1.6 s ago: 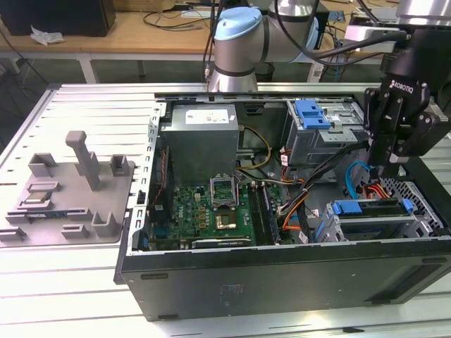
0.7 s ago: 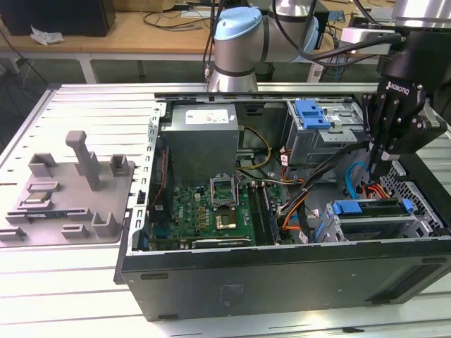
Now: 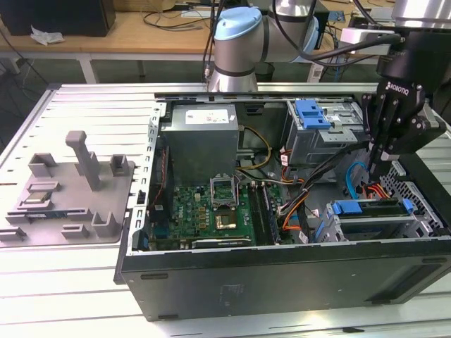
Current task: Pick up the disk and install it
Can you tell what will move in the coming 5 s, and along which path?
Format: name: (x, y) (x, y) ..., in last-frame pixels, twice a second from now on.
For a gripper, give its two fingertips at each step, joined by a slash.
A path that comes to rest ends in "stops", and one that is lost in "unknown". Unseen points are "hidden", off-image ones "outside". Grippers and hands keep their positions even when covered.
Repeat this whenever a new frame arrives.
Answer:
gripper: (375, 171)/(378, 174) (375, 171)/(377, 173) (375, 171)/(377, 173) (375, 171)/(377, 173) (375, 173)/(378, 175) (376, 175)/(379, 177) (377, 176)/(379, 179) (378, 178)/(380, 181) (379, 181)/(381, 183) stops

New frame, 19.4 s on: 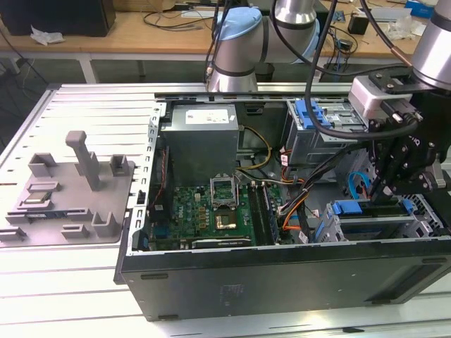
gripper: (376, 196)/(379, 199) (376, 196)/(378, 199) (376, 196)/(378, 200) (376, 196)/(378, 200) (375, 195)/(380, 202) (374, 190)/(383, 204) (375, 187)/(384, 201) (377, 182)/(387, 196) (377, 179)/(387, 193) (374, 177)/(381, 187) (372, 180)/(373, 180)

